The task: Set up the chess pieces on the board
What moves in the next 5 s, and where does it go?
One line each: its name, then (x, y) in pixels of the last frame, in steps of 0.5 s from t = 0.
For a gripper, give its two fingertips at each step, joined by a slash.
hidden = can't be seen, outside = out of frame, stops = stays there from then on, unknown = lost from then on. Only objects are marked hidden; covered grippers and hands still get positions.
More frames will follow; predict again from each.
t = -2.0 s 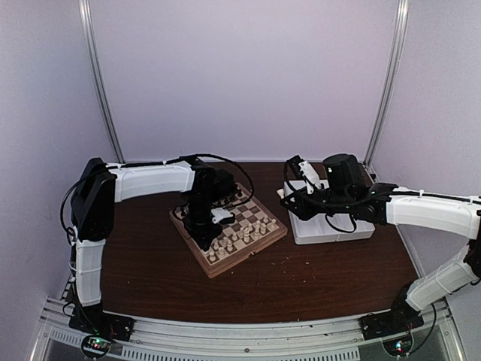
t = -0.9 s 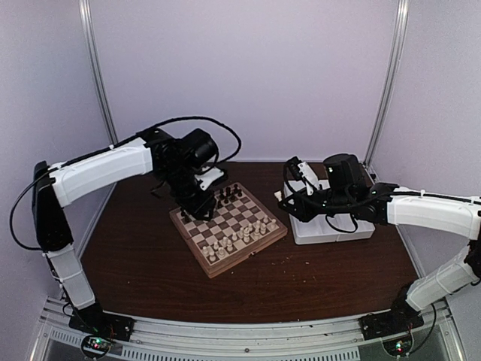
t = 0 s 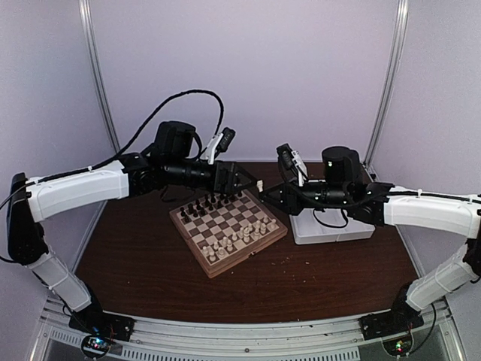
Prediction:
white chess piece: (260, 187) (261, 187) (260, 188) (260, 187) (259, 178) (259, 152) (256, 150) (254, 149) (252, 151) (245, 177) (238, 202)
robot's left gripper: (241, 181)/(256, 183) (254, 183)/(263, 181) (262, 187)/(267, 186) (263, 187)/(266, 186) (260, 173)/(262, 172) (259, 143)/(259, 140) (256, 147)/(257, 144) (255, 144)/(255, 141) (253, 144)/(254, 142) (212, 150)/(220, 139) (169, 171)/(190, 171)
robot's right gripper: (259, 196)/(261, 195) (260, 195)/(262, 193) (259, 199)/(262, 197) (259, 198)/(264, 194) (261, 192)/(270, 187) (260, 162)/(265, 163) (260, 152)/(261, 156) (260, 150)/(260, 153) (258, 152)/(259, 154) (253, 162)/(254, 163) (242, 191)/(246, 190)

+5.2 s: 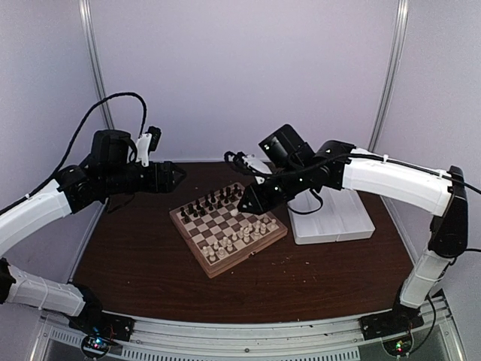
white chess piece: (236, 211) (236, 225) (235, 233) hidden hidden hidden hidden hidden hidden (240, 238) (240, 238)
robot's left gripper: (164, 173)/(185, 174) (158, 174)/(181, 179) (152, 177)/(177, 184) (152, 180)/(177, 187) (151, 180)/(176, 188) (152, 181)/(177, 188) (152, 181)/(177, 188) (152, 181)/(177, 188) (149, 179)/(174, 187) (144, 180)/(170, 186) (140, 186)/(167, 190)
robot's right gripper: (240, 209)/(243, 208) (237, 228)/(240, 225) (234, 234)/(238, 232) (236, 239)/(240, 237) (237, 238)/(241, 236) (239, 240)/(242, 237) (240, 240)/(243, 237) (239, 240)/(245, 235) (238, 227)/(246, 221) (258, 198)/(269, 191) (290, 192)/(317, 182)

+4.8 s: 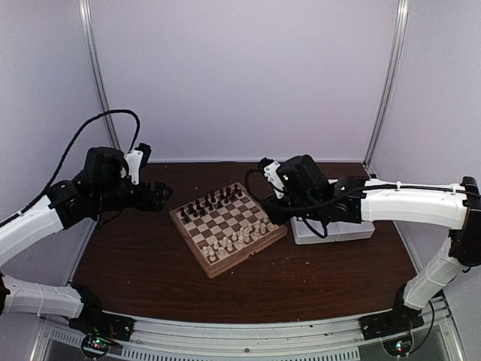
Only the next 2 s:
robot's left gripper: (144, 185)/(172, 191) (122, 199)/(148, 195) (117, 203)/(144, 208) (113, 208)/(139, 214) (117, 208)/(141, 213)
robot's right gripper: (263, 204)/(281, 193) (347, 173)/(376, 174) (362, 202)/(390, 201) (362, 197)/(388, 199) (361, 196)/(387, 197)

